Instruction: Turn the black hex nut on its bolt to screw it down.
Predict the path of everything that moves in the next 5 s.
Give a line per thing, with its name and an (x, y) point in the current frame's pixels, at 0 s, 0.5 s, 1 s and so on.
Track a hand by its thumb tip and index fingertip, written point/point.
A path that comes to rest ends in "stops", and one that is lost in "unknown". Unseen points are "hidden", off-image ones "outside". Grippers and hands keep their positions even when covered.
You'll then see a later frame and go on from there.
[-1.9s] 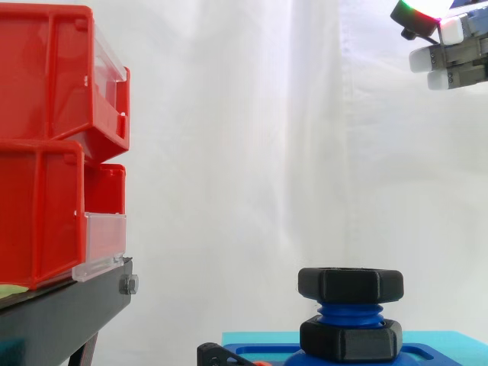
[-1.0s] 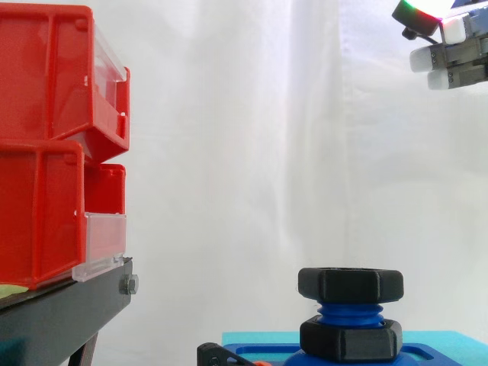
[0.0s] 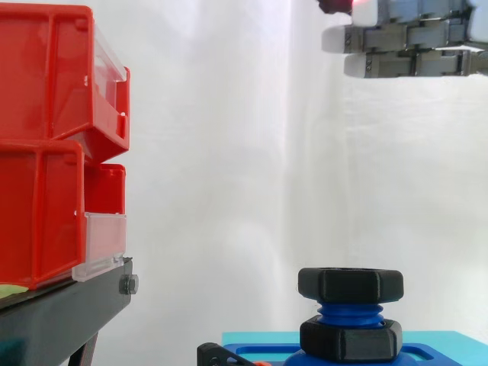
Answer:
five-fingered robot hand: outside outside (410, 13)/(251, 66) (395, 53)/(231, 127) (419, 91)/(249, 154) (387, 85)/(239, 130) (377, 150)/(240, 168) (368, 218)/(216, 233) (362, 230)/(215, 257) (371, 241)/(249, 280) (384, 258)/(261, 294)

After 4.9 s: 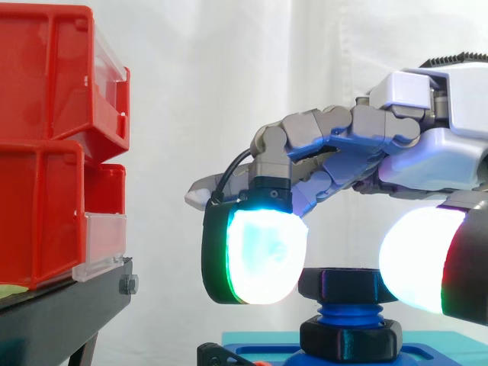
five-fingered robot hand: (387, 257)/(262, 294) (371, 260)/(256, 294) (368, 262)/(256, 290) (364, 266)/(257, 288) (381, 219)/(268, 296) (390, 217)/(279, 297) (395, 222)/(291, 291) (397, 215)/(299, 281) (386, 223)/(278, 294) (374, 230)/(257, 308) (363, 238)/(236, 321)

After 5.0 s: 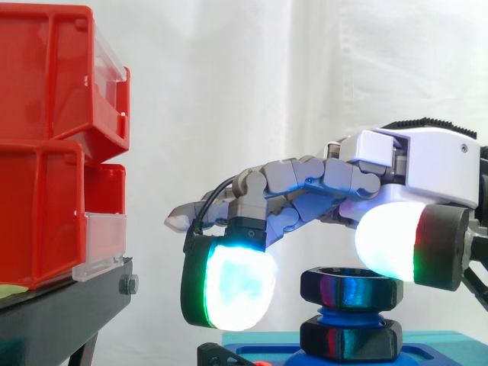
five-fingered robot hand: (363, 238)/(236, 321) (367, 226)/(243, 318) (374, 221)/(249, 314) (379, 222)/(252, 307) (384, 228)/(258, 305) (393, 224)/(272, 311) (392, 222)/(279, 307) (395, 223)/(285, 300) (397, 211)/(288, 282) (392, 151)/(274, 223) (389, 136)/(259, 225)

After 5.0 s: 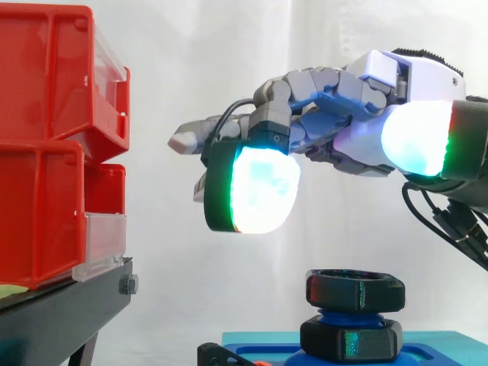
five-fingered robot hand: (389, 136)/(259, 225) (393, 188)/(255, 287) (397, 193)/(264, 296) (403, 199)/(276, 299) (409, 205)/(289, 302) (408, 207)/(290, 296) (408, 211)/(292, 284) (408, 179)/(295, 249) (403, 150)/(281, 231) (400, 140)/(263, 237) (401, 180)/(268, 274)

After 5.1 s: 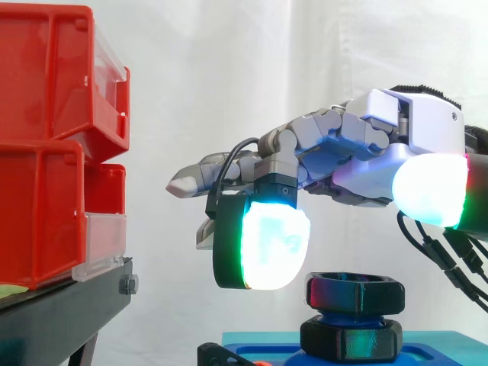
black hex nut: (355, 294) (355, 294) (355, 294) (355, 294) (355, 294) (357, 293) (366, 291) (357, 295) stops
five-fingered robot hand: (400, 188)/(269, 281) (393, 220)/(255, 313) (397, 221)/(270, 317) (400, 224)/(277, 320) (402, 225)/(284, 318) (408, 226)/(289, 306) (414, 210)/(297, 277) (411, 157)/(298, 223) (398, 116)/(279, 191) (402, 134)/(270, 222) (416, 167)/(283, 256)

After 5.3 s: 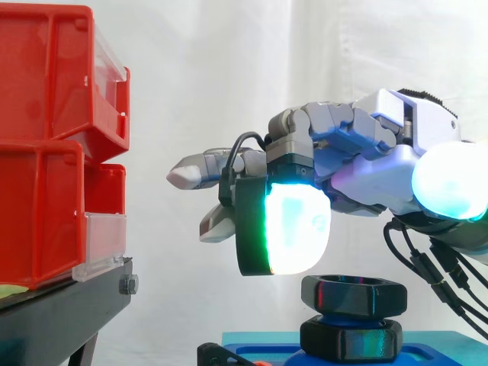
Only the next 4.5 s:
five-fingered robot hand: (422, 180)/(294, 265) (422, 184)/(298, 267) (425, 186)/(303, 267) (423, 185)/(293, 266) (403, 219)/(270, 303) (407, 223)/(276, 307) (411, 227)/(283, 310) (411, 229)/(289, 307) (412, 232)/(292, 304) (415, 229)/(291, 291)

